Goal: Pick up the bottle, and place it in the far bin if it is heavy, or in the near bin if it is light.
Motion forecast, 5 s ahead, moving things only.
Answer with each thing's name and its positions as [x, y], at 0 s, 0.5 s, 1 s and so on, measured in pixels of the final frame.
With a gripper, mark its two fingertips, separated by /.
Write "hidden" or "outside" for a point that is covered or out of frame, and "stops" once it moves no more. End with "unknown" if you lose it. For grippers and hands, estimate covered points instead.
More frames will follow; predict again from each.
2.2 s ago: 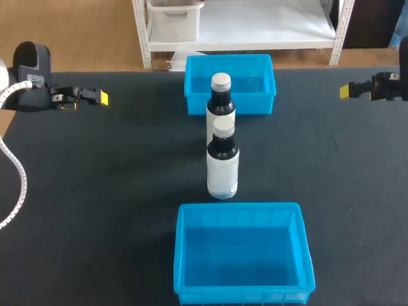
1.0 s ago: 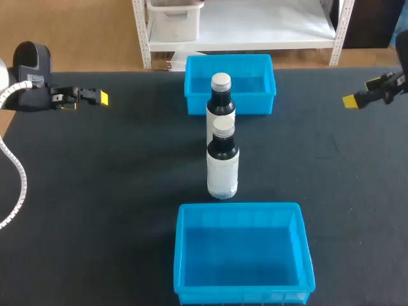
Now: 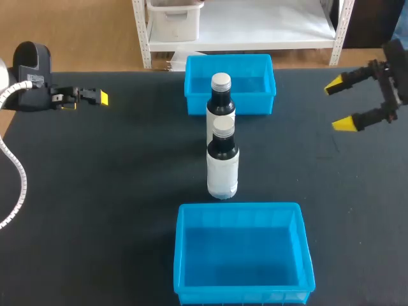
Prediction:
dark bottle with white label: [222, 159] [222, 159] [222, 159] [222, 159] [223, 159] [223, 159] [223, 159] [223, 158] [224, 144] [221, 144] [216, 167]
robot's right gripper: [333, 125]/[326, 93] [286, 140]/[284, 106] [259, 149]/[259, 116] [240, 152]/[240, 121] [225, 157]/[226, 126] [216, 157]/[217, 126] [216, 156]/[217, 129] [215, 148]/[216, 134] [217, 134]/[217, 118] [215, 127]/[212, 108] [212, 167]/[208, 145]

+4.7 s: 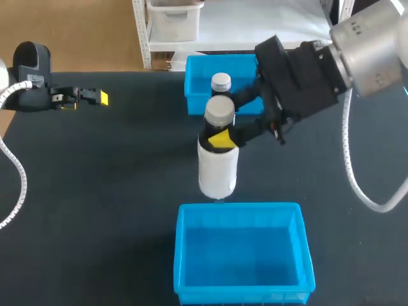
dark bottle with white label: [218, 149] [215, 180] [211, 210] [210, 219] [210, 222] [210, 225] [210, 229] stops
robot's right gripper: [211, 141]/[208, 120] [212, 183]/[207, 161] [206, 208]/[200, 187] [203, 207]/[197, 188] [205, 215]/[199, 196] [204, 217]/[198, 198] [203, 220]/[197, 201] [206, 232]/[194, 196] [224, 216]/[215, 178] [269, 167]/[266, 132] [285, 123]/[283, 93]

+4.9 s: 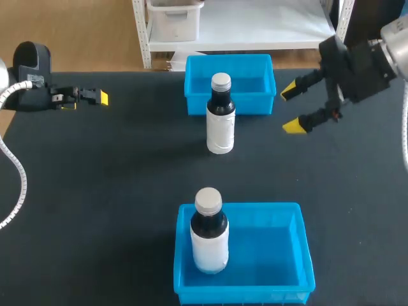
dark bottle with white label: [221, 115] [221, 115] [221, 115] [221, 115] [221, 115] [221, 115] [221, 115] [222, 108] [232, 88] [236, 66] [234, 48]
robot's right gripper: [285, 129]/[284, 99] [271, 112]/[268, 85] [241, 108]/[239, 83] [226, 111]/[224, 87] [219, 111]/[218, 87] [216, 108]/[215, 88] [215, 104]/[214, 93] [215, 99]/[214, 88] [225, 74]/[225, 63] [235, 47]/[235, 35] [232, 27]/[232, 15]

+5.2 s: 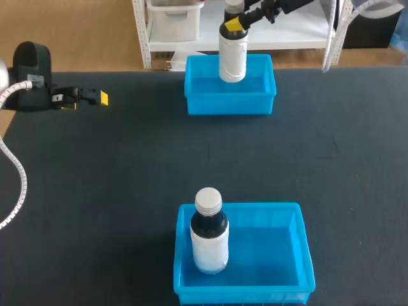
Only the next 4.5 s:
dark bottle with white label: [233, 40] [224, 45] [215, 50] [210, 55] [207, 60] [206, 63] [206, 66] stops
robot's right gripper: [227, 26]/[228, 15] [219, 29]/[220, 19] [209, 36]/[210, 26] [202, 42]/[204, 32] [200, 47]/[202, 37] [199, 51]/[202, 41] [199, 54]/[201, 44] [198, 55]/[201, 45] [197, 56]/[200, 46] [200, 62]/[207, 42]

